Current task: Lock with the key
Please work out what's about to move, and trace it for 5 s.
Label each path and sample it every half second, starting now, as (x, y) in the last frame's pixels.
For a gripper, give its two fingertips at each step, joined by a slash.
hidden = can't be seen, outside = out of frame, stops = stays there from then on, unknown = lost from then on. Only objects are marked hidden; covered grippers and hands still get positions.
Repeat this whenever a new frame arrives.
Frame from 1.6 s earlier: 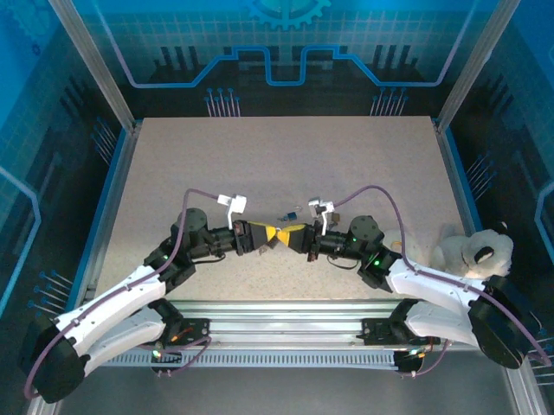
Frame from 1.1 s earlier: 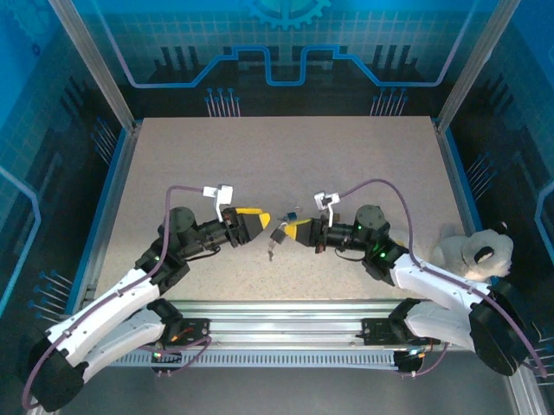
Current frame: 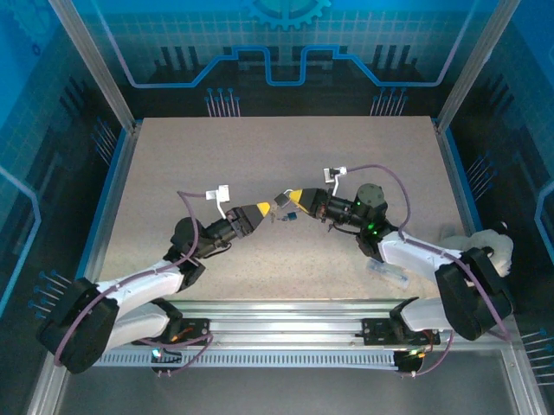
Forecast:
black padlock: (283, 198) (282, 194) (281, 194) (279, 195) (277, 195) (276, 195) (276, 195) (277, 195) (279, 194) (284, 190) (293, 188)
silver keys on a ring: (273, 214) (273, 210) (271, 207) (269, 206) (267, 206) (266, 206) (266, 206) (266, 206) (267, 205) (267, 204) (259, 203)
robot's right gripper: (292, 195)/(292, 195) (291, 190)/(291, 190) (290, 190)/(290, 190) (287, 192)/(287, 192) (286, 192)/(286, 192) (285, 193)/(285, 193) (285, 193)/(285, 193) (285, 192)/(285, 192) (287, 194)/(287, 194) (294, 187)/(294, 187) (302, 186)/(302, 186)

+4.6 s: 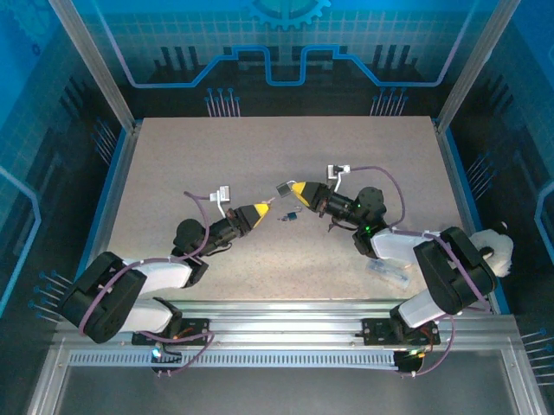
black padlock: (286, 188) (295, 188) (298, 201) (292, 225) (288, 237) (285, 242) (279, 243) (261, 236) (243, 228) (240, 225) (236, 222)
silver keys on a ring: (267, 204) (257, 202) (233, 203) hidden hidden hidden hidden (228, 215) stops
robot's left gripper: (266, 206)/(266, 206) (257, 204)/(257, 204) (231, 206)/(231, 206) (223, 213)/(223, 213) (223, 213)/(223, 213) (220, 216)/(223, 215) (210, 218)/(227, 214) (191, 219)/(219, 209) (184, 217)/(212, 206) stops
robot's right gripper: (294, 187)/(294, 187) (304, 186)/(304, 186) (307, 199)/(307, 199) (295, 226)/(295, 226) (294, 234)/(294, 234) (291, 238)/(291, 238) (285, 239)/(285, 239) (264, 232)/(264, 232) (246, 223)/(246, 223) (241, 212)/(241, 212) (238, 214)/(238, 214)

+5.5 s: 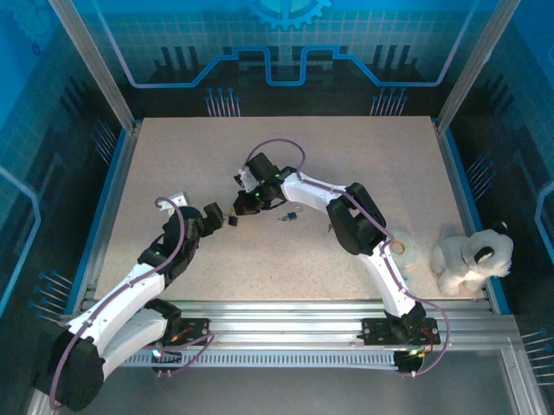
robot's left gripper: (183, 218)/(211, 207) (183, 218)/(211, 207) (183, 218)/(211, 207) (183, 218)/(211, 206) (184, 218)/(212, 207) (186, 217)/(213, 205) (186, 225)/(210, 210) (186, 229)/(211, 214) stops
robot's right gripper: (236, 214)/(236, 214) (236, 215)/(238, 215) (236, 216)/(240, 215) (234, 209)/(245, 206) (240, 182)/(268, 165) (277, 196)/(309, 183) (285, 204)/(317, 205) (286, 216)/(315, 226) (282, 216)/(298, 225) (288, 213)/(300, 221) (289, 213)/(299, 221)

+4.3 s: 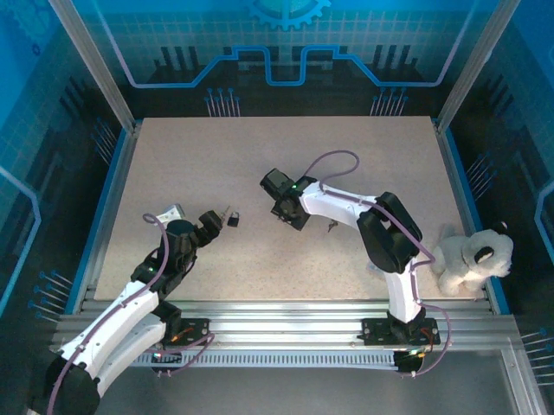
robot's right gripper: (284, 212)/(297, 221) (288, 214)/(299, 222) (290, 213)/(300, 221) (292, 215)/(300, 221) (290, 217)/(299, 220) (289, 220)/(299, 221) (290, 221)/(300, 220) (290, 216)/(300, 215) (289, 208)/(301, 206) (285, 214)/(297, 214) (289, 214)/(299, 215)

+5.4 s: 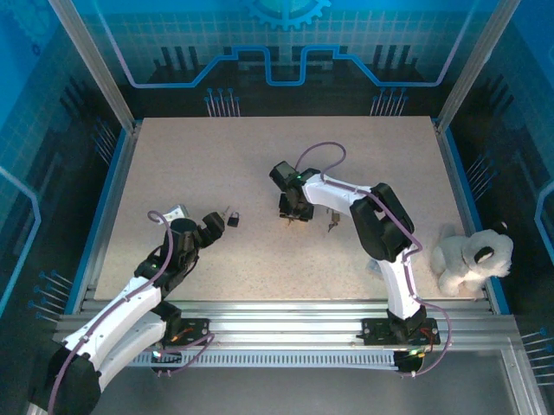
blue padlock with keys: (293, 214) (294, 214) (294, 214) hidden hidden (280, 217) hidden hidden hidden hidden hidden
robot's left gripper: (191, 231)/(215, 217) (192, 232)/(216, 218) (192, 232)/(216, 217) (196, 231)/(220, 217) (212, 226)/(233, 210) (238, 213)/(257, 198) (251, 213)/(264, 204) (260, 211)/(268, 205) (263, 209)/(267, 207) stops
robot's right gripper: (289, 215)/(299, 217) (291, 215)/(299, 216) (292, 215)/(298, 215) (287, 221)/(293, 220) (280, 219)/(286, 217) (277, 222)/(283, 220) (276, 220)/(281, 218) stops

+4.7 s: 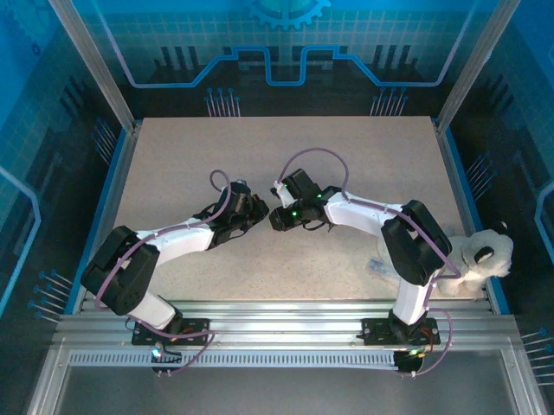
blue padlock with keys: hidden hidden hidden hidden (274, 222) (274, 223) hidden hidden (264, 224) (258, 223) (254, 225)
robot's left gripper: (265, 208)/(265, 208) (265, 208)/(265, 208) (265, 208)/(265, 208) (265, 208)/(265, 208) (264, 209)/(264, 209) (263, 209)/(263, 209) (263, 209)/(263, 209) (263, 210)/(263, 210) (259, 211)/(259, 211) (253, 210)/(253, 210) (246, 212)/(246, 212)
robot's right gripper: (273, 223)/(278, 221) (272, 224)/(277, 222) (270, 226)/(276, 223) (270, 222)/(277, 220) (269, 221)/(276, 219) (269, 221)/(276, 218) (268, 222)/(274, 220) (268, 224)/(272, 222) (265, 224)/(268, 223) (261, 224)/(262, 223) (257, 226)/(257, 226)

